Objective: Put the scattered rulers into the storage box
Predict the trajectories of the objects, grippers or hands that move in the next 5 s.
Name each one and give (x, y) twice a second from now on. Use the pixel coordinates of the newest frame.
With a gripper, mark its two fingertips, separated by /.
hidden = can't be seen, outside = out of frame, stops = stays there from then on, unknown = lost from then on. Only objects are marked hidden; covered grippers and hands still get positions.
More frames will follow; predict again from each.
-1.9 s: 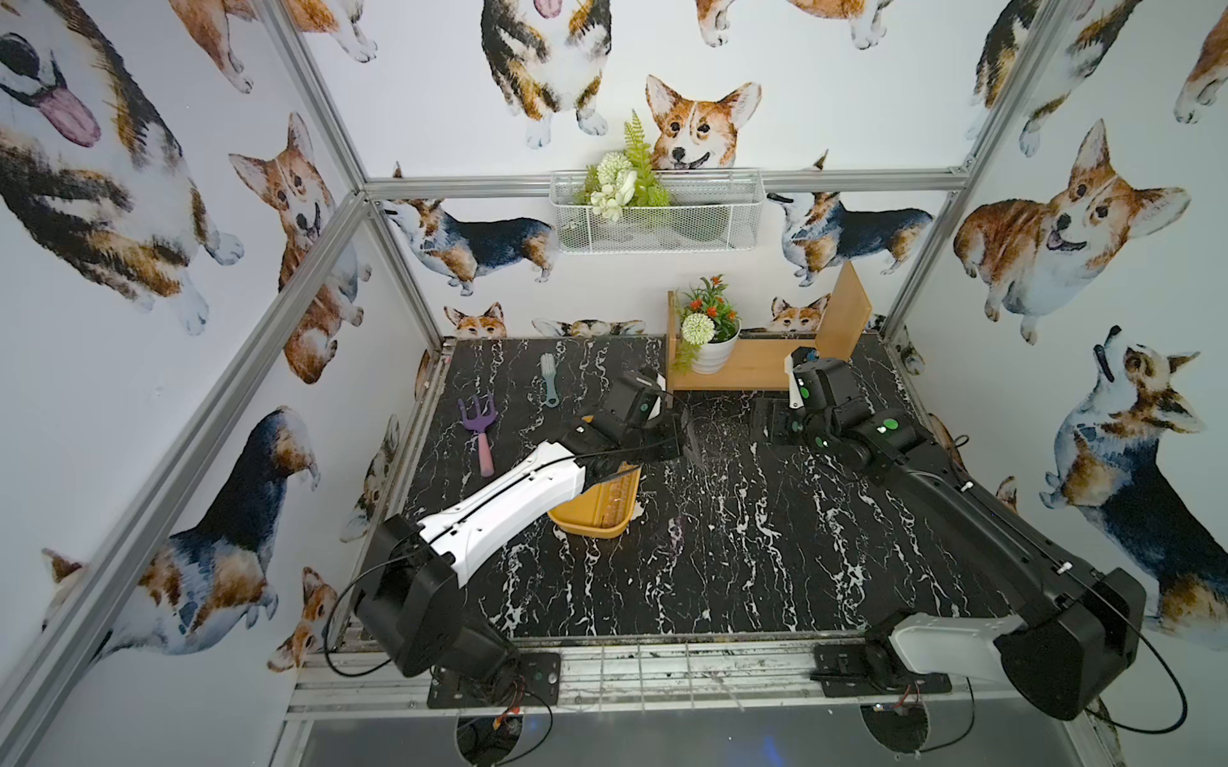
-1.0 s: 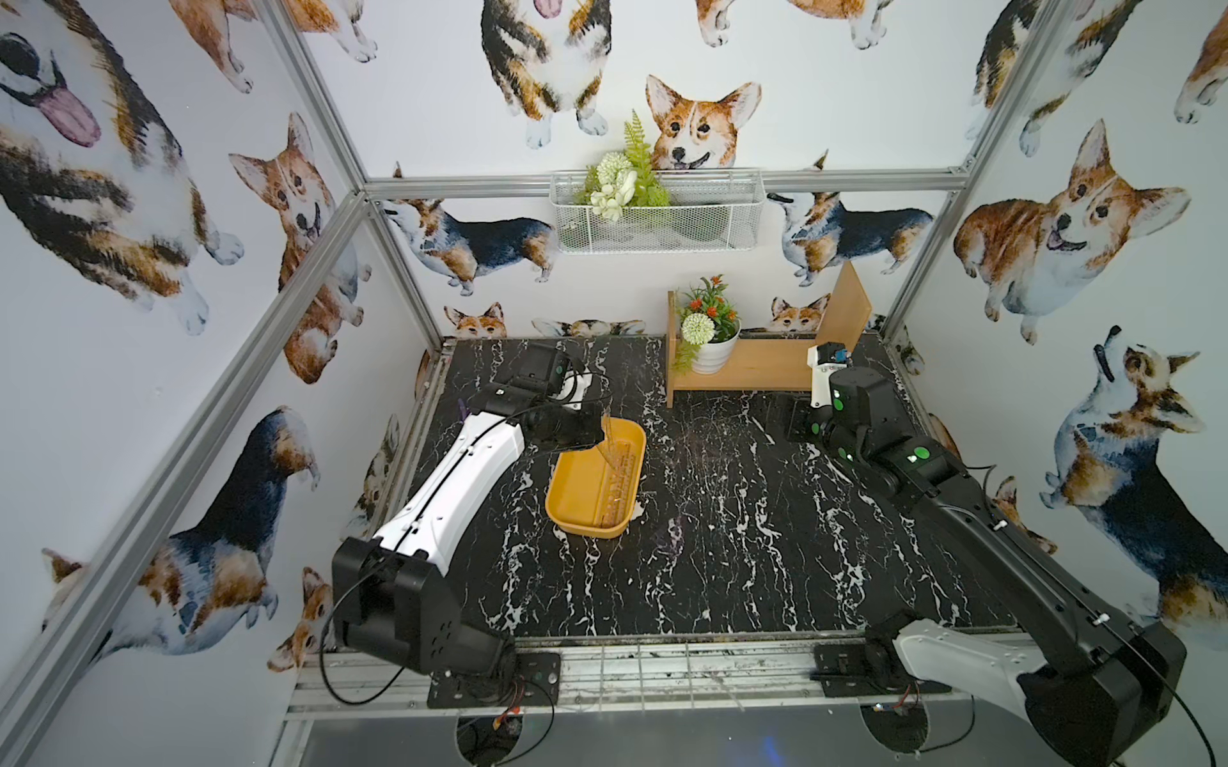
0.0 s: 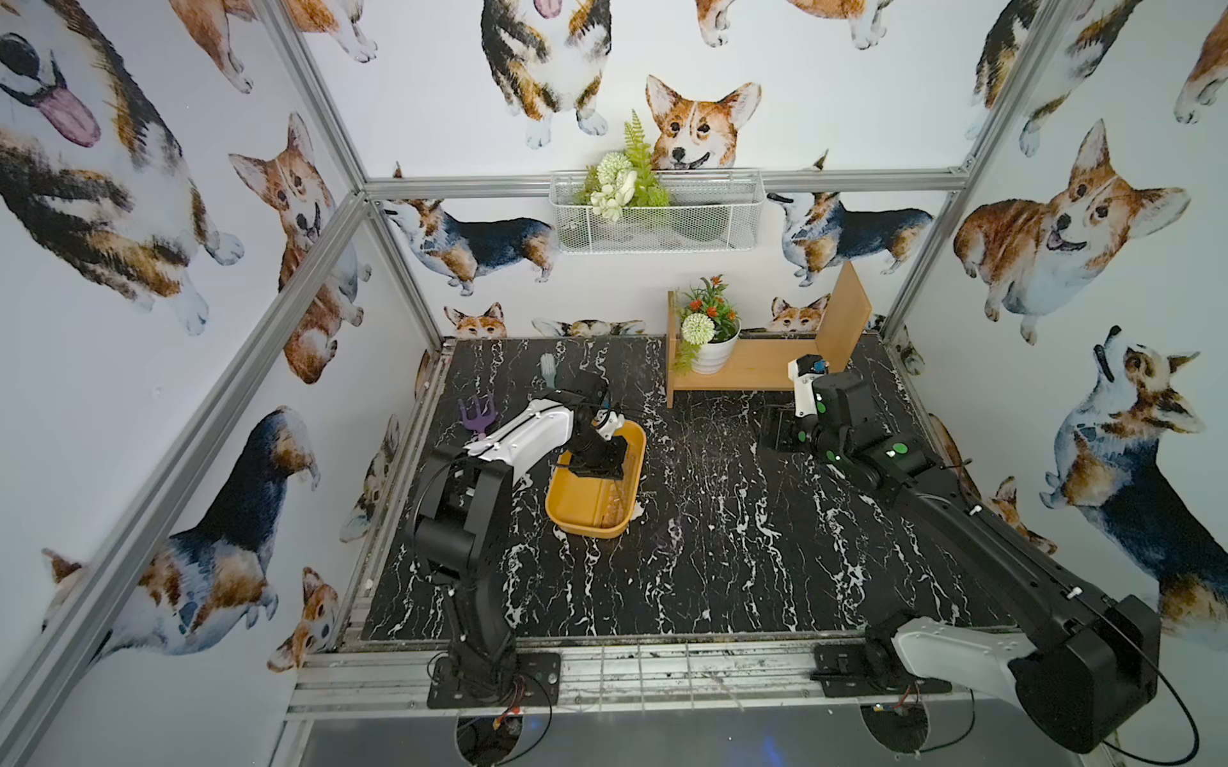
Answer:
translucent pink ruler: (670, 539) (670, 539) (670, 539) (670, 539) (670, 539) (670, 539) (671, 539) (706, 532) (748, 528) (764, 531) (738, 530)
left gripper: (620, 479)/(626, 454) (617, 452)/(623, 431) (607, 444)/(612, 423) (597, 463)/(604, 440) (593, 477)/(602, 454) (593, 479)/(602, 456) (594, 479)/(604, 458) (603, 482)/(612, 460) (633, 484)/(640, 461) (670, 487)/(676, 462) (672, 488)/(678, 464)
right gripper: (758, 443)/(758, 418) (748, 452)/(748, 428) (715, 480)/(713, 456) (693, 517)/(686, 499) (677, 539)/(670, 527) (672, 544)/(668, 535) (673, 546)/(669, 538) (705, 539)/(702, 531) (744, 534)/(741, 527) (762, 538)/(758, 530) (736, 533)/(732, 525)

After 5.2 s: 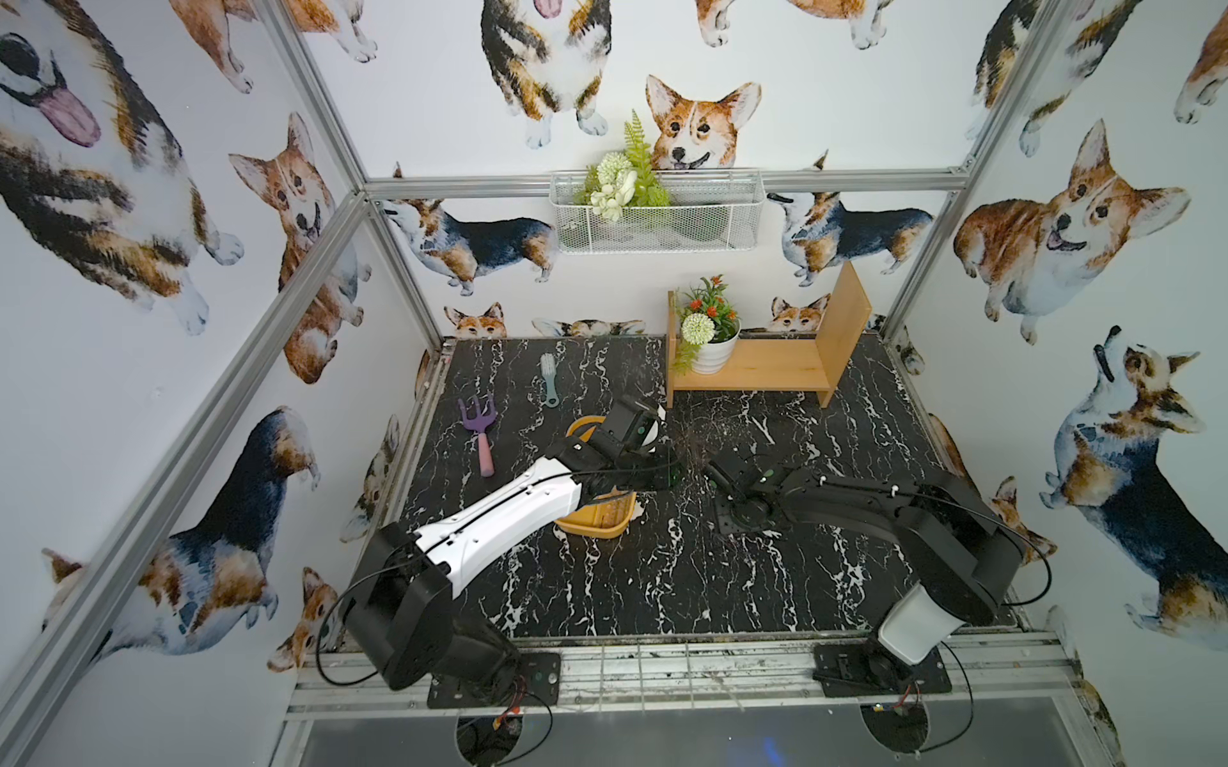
left gripper: (673, 489)/(679, 464) (652, 476)/(658, 453) (637, 469)/(644, 446) (638, 471)/(645, 448) (642, 478)/(650, 455) (650, 489)/(658, 466) (656, 499)/(664, 476) (656, 502)/(664, 481) (685, 523)/(693, 502) (702, 533)/(708, 513) (716, 539)/(720, 521)
right gripper: (725, 531)/(721, 523) (722, 537)/(718, 525) (714, 567)/(710, 548) (712, 556)/(708, 538) (715, 535)/(711, 521) (721, 535)/(718, 523) (723, 543)/(718, 533) (723, 539)/(718, 529) (739, 534)/(737, 524) stops

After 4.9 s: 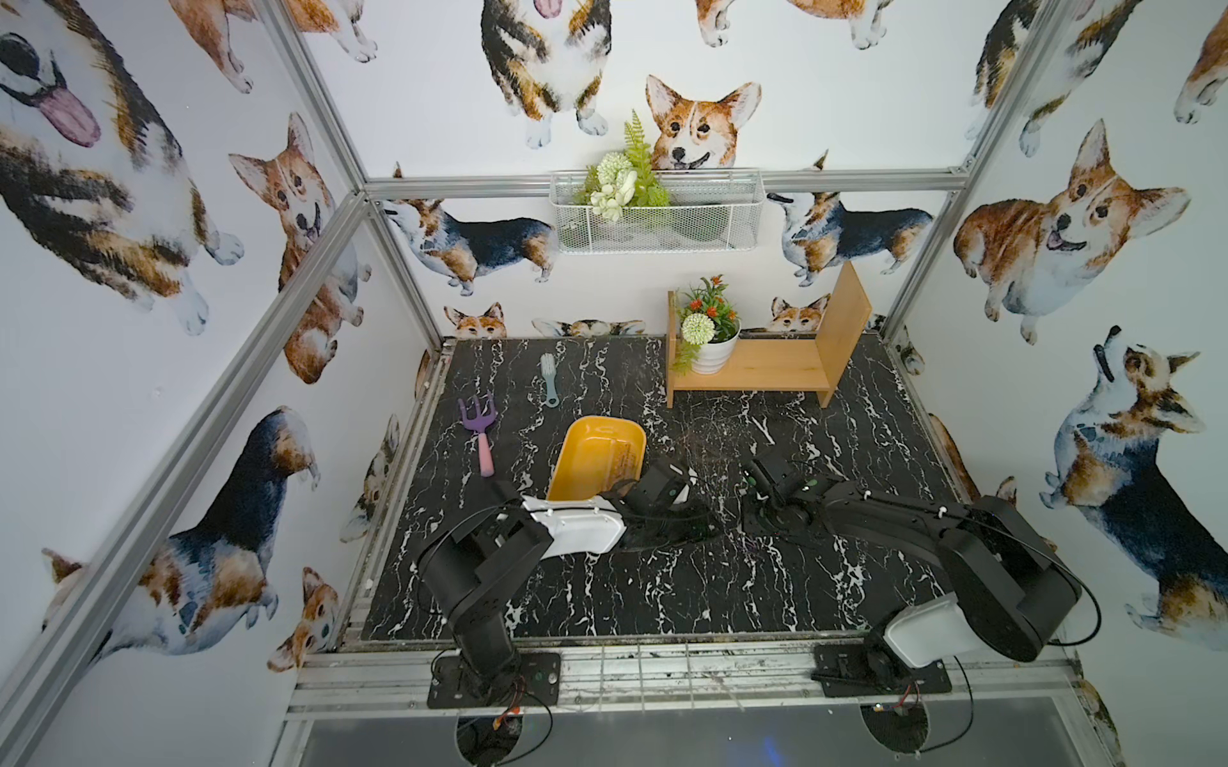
left gripper: (714, 539)/(718, 520) (723, 541)/(727, 525) (730, 533)/(732, 521) (737, 525)/(738, 517) (719, 520)/(722, 505) (712, 522)/(718, 502) (702, 527)/(710, 508) (700, 533)/(708, 512) (700, 535)/(708, 516) (713, 537)/(719, 517) (729, 535)/(731, 518)

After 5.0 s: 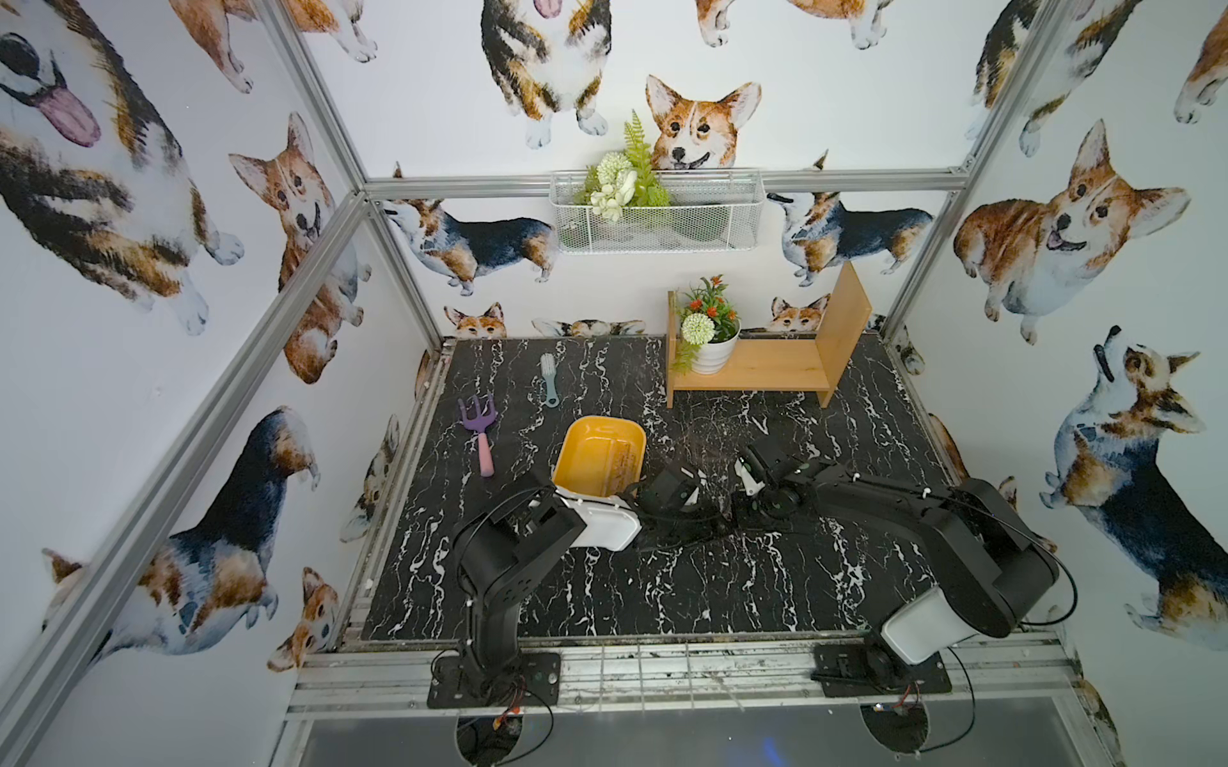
translucent pink ruler: (731, 520) (734, 515) (737, 510) (723, 470) (643, 451) (612, 487) stops
left gripper: (729, 535)/(731, 518) (733, 528)/(734, 518) (735, 522)/(735, 518) (721, 483)/(721, 479) (641, 454)/(641, 451) (616, 481)/(616, 477) (618, 491)/(619, 482) (615, 496)/(621, 475) (602, 481)/(611, 460) stops
right gripper: (735, 525)/(733, 516) (741, 519)/(739, 507) (748, 510)/(746, 497) (754, 497)/(752, 479) (739, 487)/(737, 470) (729, 485)/(727, 468) (729, 488)/(727, 471) (728, 488)/(725, 471) (719, 472)/(716, 456) (708, 461)/(704, 449) (702, 458)/(698, 449)

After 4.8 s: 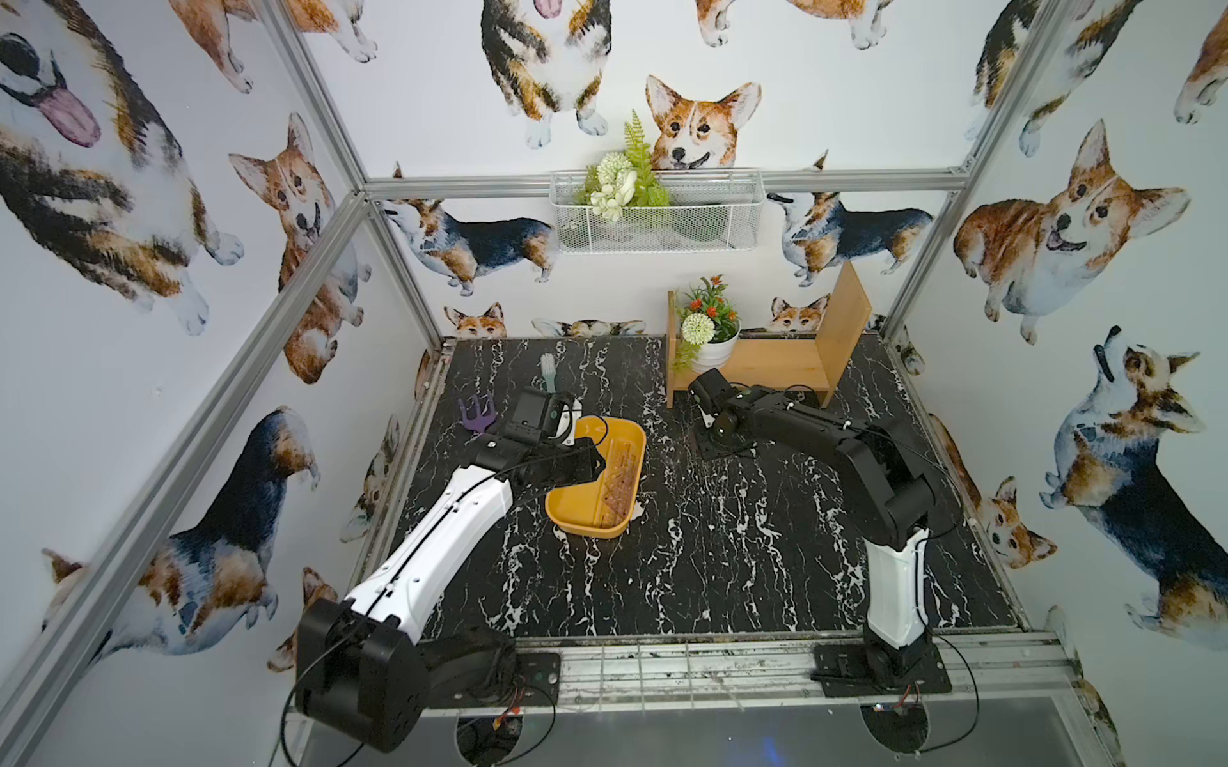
translucent grey ruler: (700, 447) (700, 447) (709, 456) (730, 485) (741, 495) (748, 500) (743, 497) stops
left gripper: (597, 481)/(606, 460) (601, 485)/(610, 464) (604, 485)/(614, 464) (611, 484)/(622, 462) (643, 492)/(653, 471) (681, 502)/(689, 481) (695, 512)/(704, 493) (702, 518)/(710, 499) (710, 520)/(717, 501) stops
right gripper: (702, 458)/(698, 449) (702, 456)/(698, 449) (711, 464)/(707, 456) (731, 492)/(727, 485) (742, 503)/(738, 495) (750, 508)/(746, 500) (743, 504)/(739, 497) (739, 510)/(735, 502) (741, 507)/(737, 500) stops

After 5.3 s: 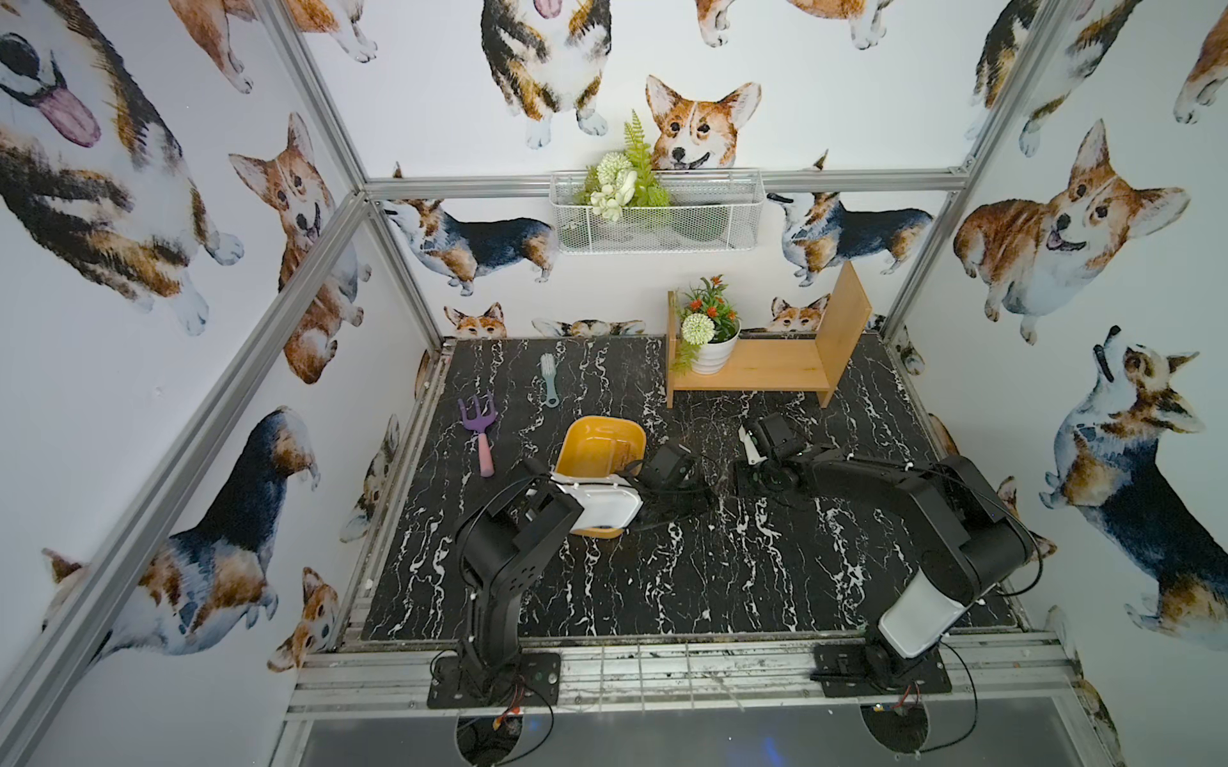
right gripper: (735, 495)/(733, 487) (739, 499)/(737, 491) (746, 506)/(743, 499) (740, 508)/(736, 500) (737, 511)/(733, 503) (739, 508)/(736, 501) (740, 504)/(738, 496) (739, 504)/(737, 496) (741, 517)/(739, 510) (744, 524)/(740, 516) (743, 527)/(739, 520)

